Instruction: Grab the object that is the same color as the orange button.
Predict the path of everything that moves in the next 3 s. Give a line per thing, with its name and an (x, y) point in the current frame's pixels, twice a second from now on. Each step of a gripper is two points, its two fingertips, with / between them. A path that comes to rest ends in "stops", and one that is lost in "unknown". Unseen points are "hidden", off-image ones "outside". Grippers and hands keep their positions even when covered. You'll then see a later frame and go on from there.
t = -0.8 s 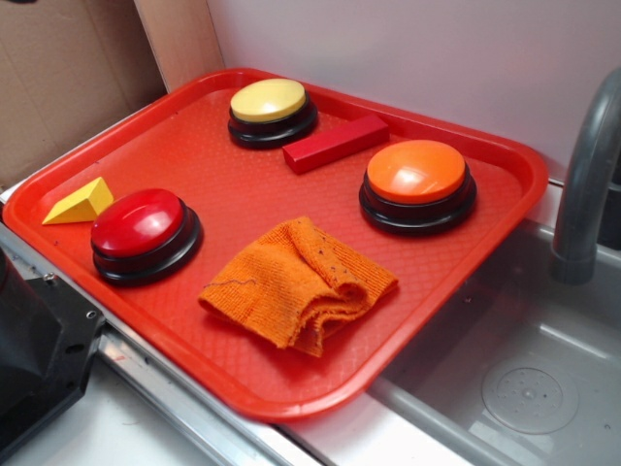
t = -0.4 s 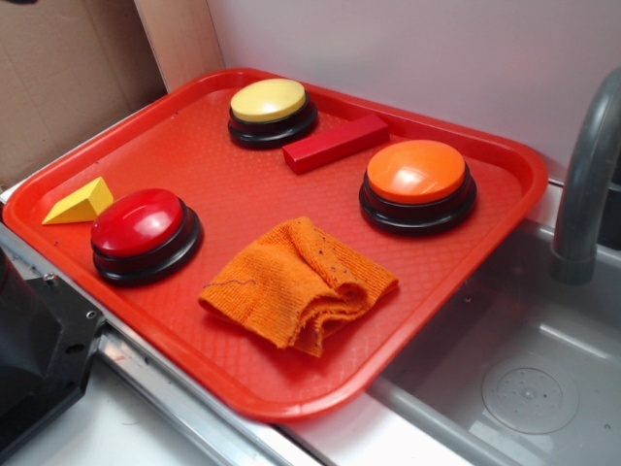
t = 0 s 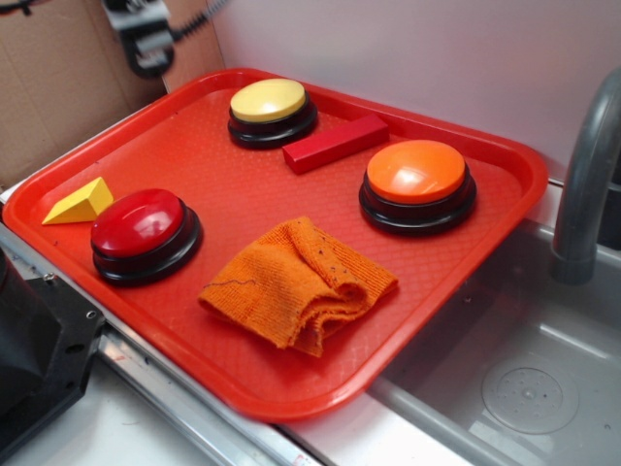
orange cloth: (298, 284) (298, 285) (298, 286) (298, 287) (297, 278) (295, 258) (291, 225)
robot's right gripper: (132, 15)/(158, 63) (272, 143)/(246, 200) (333, 210)/(265, 260) (352, 274)/(272, 310) (335, 288)/(280, 314) (306, 246)/(283, 268) (260, 151)/(252, 171)

